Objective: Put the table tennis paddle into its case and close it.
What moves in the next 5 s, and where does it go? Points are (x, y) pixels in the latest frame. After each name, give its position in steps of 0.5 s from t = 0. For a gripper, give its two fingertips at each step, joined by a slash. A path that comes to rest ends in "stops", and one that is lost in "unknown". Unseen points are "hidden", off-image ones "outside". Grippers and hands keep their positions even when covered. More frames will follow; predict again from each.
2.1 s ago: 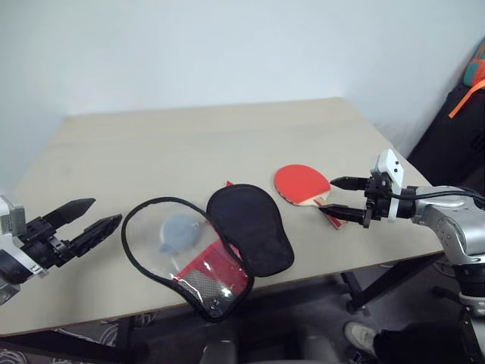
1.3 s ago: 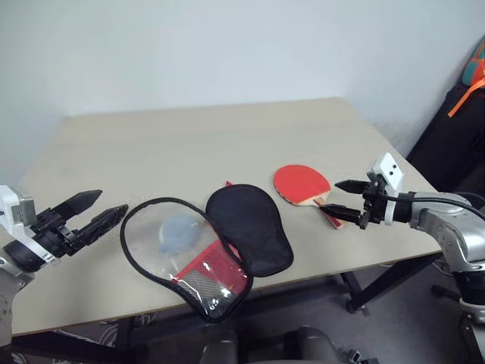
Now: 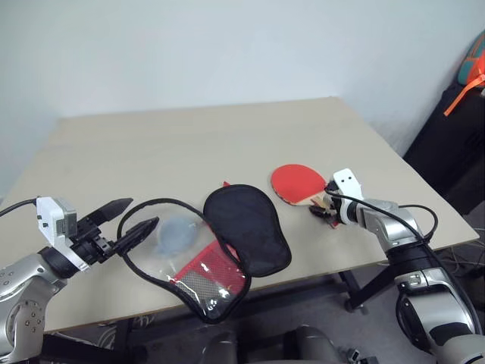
red table tennis paddle: (304, 190) (288, 181) (245, 163) (243, 202) (241, 213) (247, 213) (247, 214) stops
left gripper: (133, 199)/(159, 218) (136, 199)/(162, 217) (140, 199)/(166, 216) (142, 204)/(166, 220) (141, 206)/(165, 222) (141, 205)/(165, 221) (142, 204)/(166, 220) (138, 203)/(163, 219) (121, 204)/(147, 221) (108, 234)/(127, 245) (141, 244)/(145, 246)
right gripper: (326, 190)/(308, 208) (307, 195)/(297, 201) (269, 185)/(259, 190) (264, 214)/(254, 220) (261, 224)/(252, 231) (267, 224)/(258, 230) (267, 225)/(255, 232) (266, 220)/(243, 233) (279, 211)/(256, 219) (292, 179)/(273, 194) (297, 176)/(277, 190)

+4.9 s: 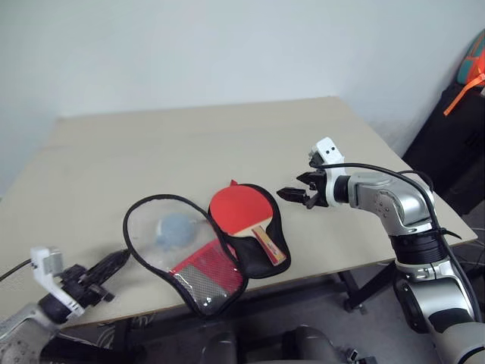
red table tennis paddle: (246, 217) (246, 217) (246, 217) (246, 217) (246, 217) (246, 217) (249, 217) (251, 216) (250, 217) (248, 224) (248, 236)
red and black paddle case: (207, 244) (237, 229) (248, 224) (249, 230) (249, 230) (250, 230) (251, 230) (253, 229) (252, 230) (250, 238) (250, 252)
left gripper: (127, 249)/(131, 251) (198, 224)/(202, 227) (234, 224)/(238, 226) (233, 216)/(236, 218) (224, 238)/(229, 240) (234, 254)/(238, 257) (238, 253)/(243, 255) (250, 243)/(254, 245) (248, 246)/(252, 249) (242, 260)/(246, 263) (241, 276)/(245, 279)
right gripper: (296, 177)/(276, 192) (304, 171)/(284, 184) (322, 152)/(300, 165) (318, 153)/(296, 166) (317, 155)/(295, 168) (316, 158)/(294, 171) (313, 159)/(291, 171) (309, 161)/(286, 173) (308, 160)/(285, 172) stops

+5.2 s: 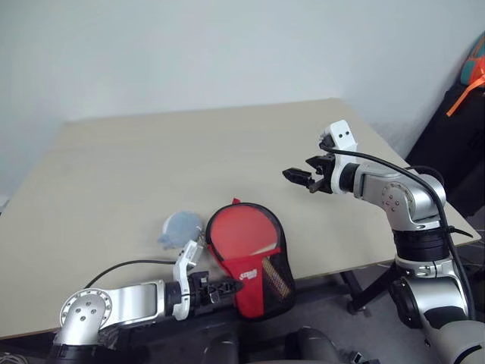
red table tennis paddle: (249, 241) (251, 239) (248, 239) (248, 240) (248, 240) (248, 240) (248, 240) (246, 240) (243, 240) (240, 240) (238, 239)
red and black paddle case: (250, 258) (253, 256) (251, 256) (251, 256) (251, 256) (251, 256) (251, 256) (249, 256) (245, 255) (242, 254) (240, 254)
blue plush zipper charm: (181, 230) (181, 230) (179, 230) (178, 231) (178, 231) (179, 230) (180, 229) (183, 224) (187, 218) (191, 212) (185, 206)
left gripper: (240, 282)/(244, 285) (240, 275)/(245, 279) (181, 201)/(197, 212) (156, 196)/(177, 209) (162, 211)/(181, 223) (167, 218)/(188, 229) (175, 223)/(188, 228) (183, 222)/(190, 223) (188, 216)/(194, 217) (192, 210)/(199, 212) (186, 205)/(192, 206)
right gripper: (305, 160)/(282, 172) (303, 161)/(280, 173) (288, 170)/(266, 183) (258, 188)/(247, 196) (241, 209)/(235, 213) (234, 221)/(229, 225) (233, 224)/(228, 228) (233, 224)/(229, 228) (232, 224)/(228, 227) (232, 223)/(227, 227) (227, 223)/(223, 227)

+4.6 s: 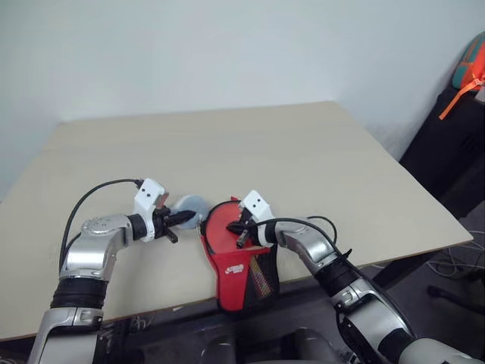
blue plush zipper charm: (189, 212) (184, 204) (180, 199) (203, 191) (226, 184) (239, 190) (242, 197) (250, 201) stops
left gripper: (190, 211)/(196, 212) (185, 203)/(191, 205) (180, 198)/(186, 199) (202, 192)/(208, 194) (225, 185)/(230, 189) (235, 188)/(237, 199) (234, 185)/(230, 212) (208, 177)/(210, 212) (208, 191)/(216, 214) (231, 211)/(236, 219) (238, 217)/(242, 221)
right gripper: (230, 223)/(226, 227) (227, 223)/(222, 227) (222, 224)/(218, 227) (223, 224)/(219, 227) (223, 224)/(220, 227) (222, 224)/(218, 228) (221, 224)/(217, 228) (224, 227)/(218, 236) (249, 222)/(238, 241) (273, 201)/(258, 222) (266, 190)/(249, 208)

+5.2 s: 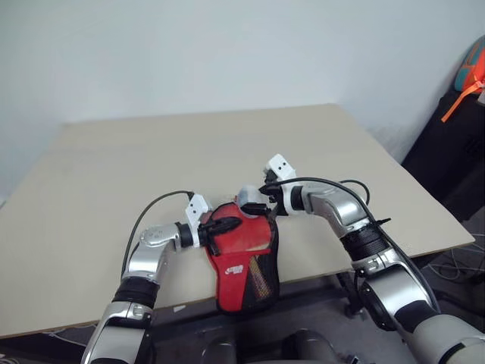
red table tennis paddle: (241, 240) (241, 240) (241, 240) (241, 240) (242, 240) (243, 240) (247, 240) (249, 240) stops
red and black paddle case: (242, 255) (242, 255) (242, 255) (242, 255) (243, 255) (244, 254) (248, 254) stops
blue plush zipper charm: (251, 201) (248, 196) (250, 194) (251, 192) (267, 190) (291, 191) (308, 210) (312, 243) (318, 276) (320, 301) (310, 306)
left gripper: (239, 218)/(242, 221) (239, 221)/(242, 224) (240, 222)/(243, 225) (240, 223)/(244, 226) (241, 223)/(245, 227) (242, 223)/(246, 227) (245, 222)/(249, 226) (247, 222)/(251, 226) (248, 222)/(252, 226) (244, 220)/(249, 225) (217, 211)/(230, 221)
right gripper: (258, 190)/(239, 208) (254, 188)/(236, 205) (254, 188)/(241, 200) (254, 189)/(246, 195) (270, 186)/(264, 191) (296, 188)/(290, 192) (313, 205)/(307, 213) (318, 233)/(315, 248) (324, 264)/(327, 282) (327, 276)/(332, 297) (322, 236)/(320, 256)

